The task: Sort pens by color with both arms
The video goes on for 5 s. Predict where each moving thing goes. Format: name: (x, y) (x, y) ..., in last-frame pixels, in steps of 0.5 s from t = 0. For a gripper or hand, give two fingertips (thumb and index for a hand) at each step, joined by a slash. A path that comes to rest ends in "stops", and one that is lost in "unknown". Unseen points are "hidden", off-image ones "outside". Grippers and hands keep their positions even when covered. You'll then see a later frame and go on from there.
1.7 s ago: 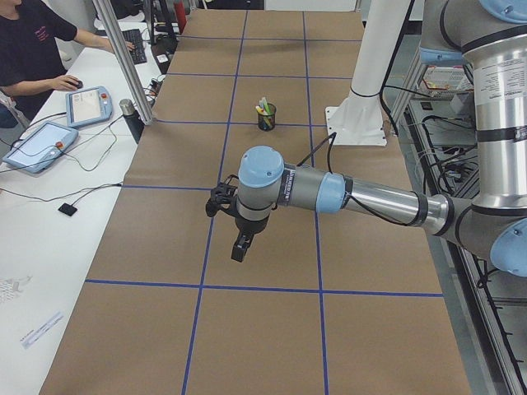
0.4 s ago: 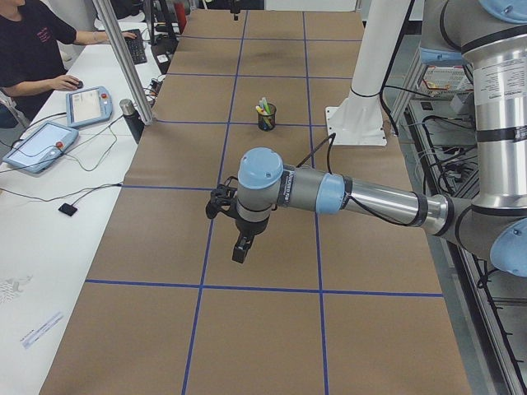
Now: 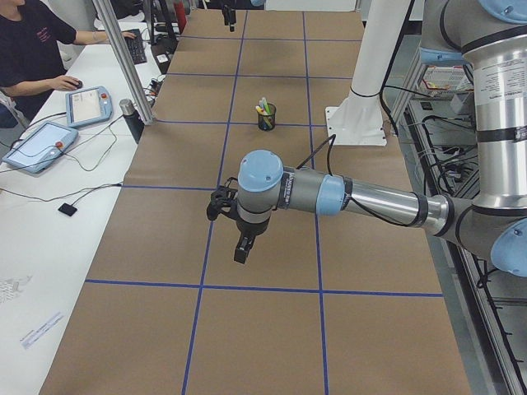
robot's right gripper: (234, 39)/(228, 33) (240, 59)/(234, 54) (237, 80)/(233, 76) (241, 94)/(236, 90) (246, 103)/(239, 99) (253, 101)/(246, 98) (259, 103)/(252, 100) (260, 105)/(255, 103) (262, 105)/(258, 103) stops

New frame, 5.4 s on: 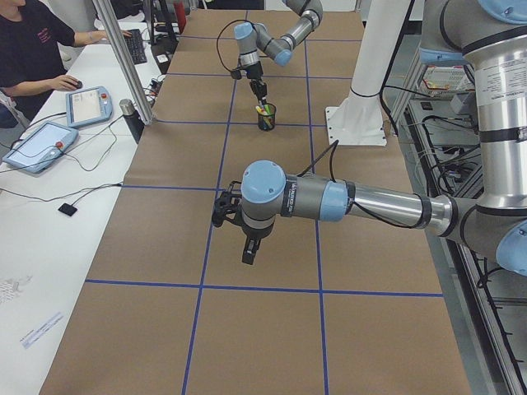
hand on the left: (74, 79)/(81, 82) (73, 77)/(80, 82) (72, 76)/(79, 82) outside outside outside outside outside (23, 94)/(27, 98) (29, 97)/(33, 100) (35, 99)/(39, 103)
hand on the right: (124, 39)/(132, 35) (110, 48)/(118, 47) (96, 56)/(103, 57) (82, 61)/(88, 63) (68, 66)/(74, 69) (58, 70)/(63, 74) (49, 76)/(53, 81) (36, 85)/(39, 92) (26, 93)/(28, 101) (32, 95)/(33, 102) (39, 98)/(39, 103)

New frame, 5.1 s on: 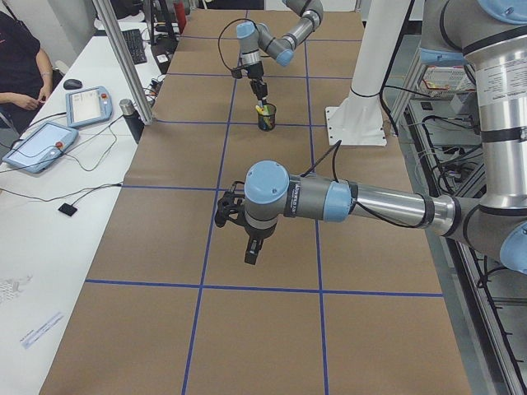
hand on the left: (35, 100)/(40, 103) (40, 100)/(46, 102) (45, 100)/(51, 102) stops

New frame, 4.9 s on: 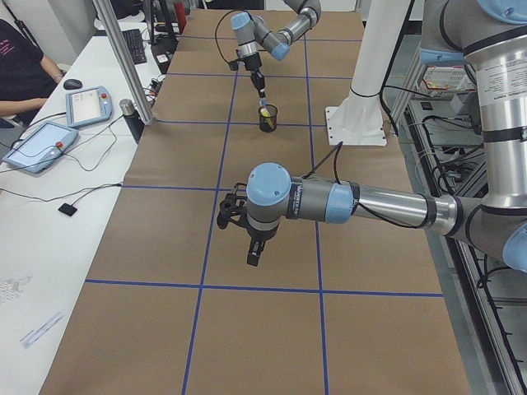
blue pen: (264, 107) (258, 98) (251, 88) (244, 80) (227, 84) (212, 88) (215, 93) (218, 99) (222, 103) (225, 108) (226, 111)
robot's left gripper: (254, 259)/(263, 231) (253, 248)/(261, 219) (251, 233)/(258, 204) (239, 191)/(243, 164) (237, 149)/(237, 125) (242, 120)/(240, 98) (246, 104)/(243, 85) (245, 101)/(242, 83) stops
robot's right gripper: (263, 100)/(262, 99) (255, 85)/(254, 85) (249, 72)/(249, 72) (242, 70)/(242, 69) (224, 69)/(225, 67) (216, 80)/(216, 79) (218, 89)/(219, 87) (224, 95)/(225, 93) (226, 97)/(227, 95) (228, 99)/(229, 91) (227, 82)/(227, 73)

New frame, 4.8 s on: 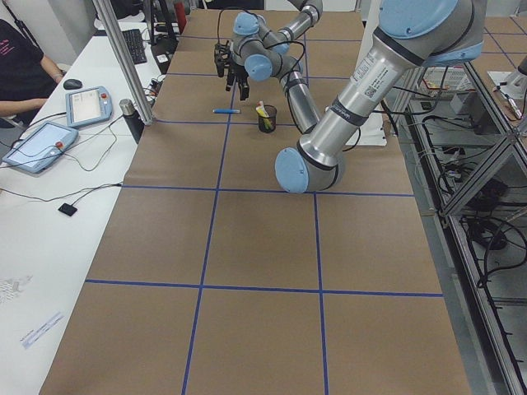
robot's left gripper: (242, 100)/(238, 83) (246, 100)/(243, 84) (252, 103)/(250, 89) (251, 107)/(251, 95) (256, 109)/(256, 99) (262, 110)/(263, 101) stops
robot's right gripper: (227, 91)/(228, 83) (227, 70)/(226, 62) (225, 54)/(224, 46) (224, 49)/(223, 42) stops

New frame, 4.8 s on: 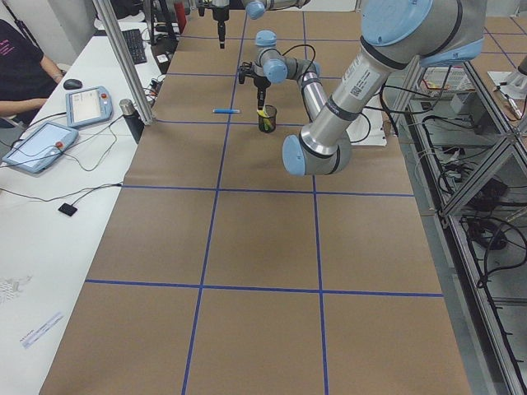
white marker with red cap: (265, 114) (265, 114) (265, 114) (266, 114) (266, 114) (267, 112) (270, 104) (253, 98) (235, 92) (220, 89) (212, 97)
robot's left gripper: (260, 110)/(260, 104) (260, 109)/(260, 103) (260, 109)/(260, 104) (259, 110)/(260, 105) (259, 110)/(259, 107) (259, 109)/(259, 107) (262, 101)/(263, 98) (258, 88)/(258, 85) (236, 80)/(236, 77) (208, 83)/(208, 79) (192, 97)/(192, 94)

